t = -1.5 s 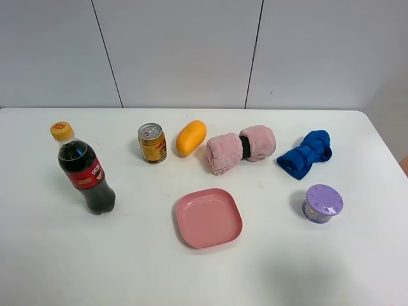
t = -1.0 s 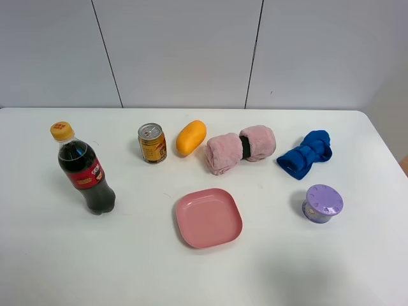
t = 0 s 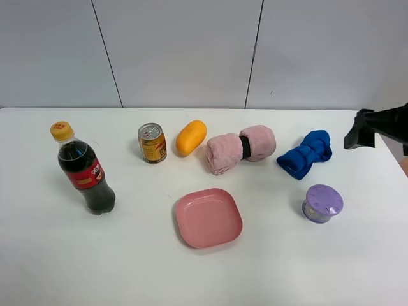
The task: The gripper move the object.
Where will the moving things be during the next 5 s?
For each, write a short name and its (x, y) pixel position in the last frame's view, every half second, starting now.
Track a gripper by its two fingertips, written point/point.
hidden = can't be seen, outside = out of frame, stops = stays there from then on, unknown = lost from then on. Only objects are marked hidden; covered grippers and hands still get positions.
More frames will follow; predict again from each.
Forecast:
purple lidded round container: (322, 204) (322, 204) (322, 204) (322, 204) (322, 204) (322, 207) (267, 168) (224, 176) (210, 184) (211, 195) (207, 208)
black robot gripper: (347, 148)/(405, 154) (317, 171)/(368, 173) (304, 190)/(351, 189) (302, 199)/(348, 198) (299, 208)/(344, 206) (303, 211)/(340, 208) (249, 174)/(285, 166) (207, 184)/(240, 172) (193, 194)/(225, 180) (194, 205)/(226, 190) (191, 219)/(223, 201)

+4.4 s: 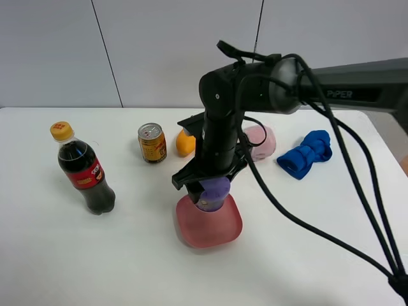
purple lidded round container: (212, 192) (207, 208) stops
black robot gripper: (194, 202)/(226, 187) (192, 219)/(223, 202) (189, 218)/(224, 198) (183, 169)/(226, 147) outside outside outside outside outside outside outside

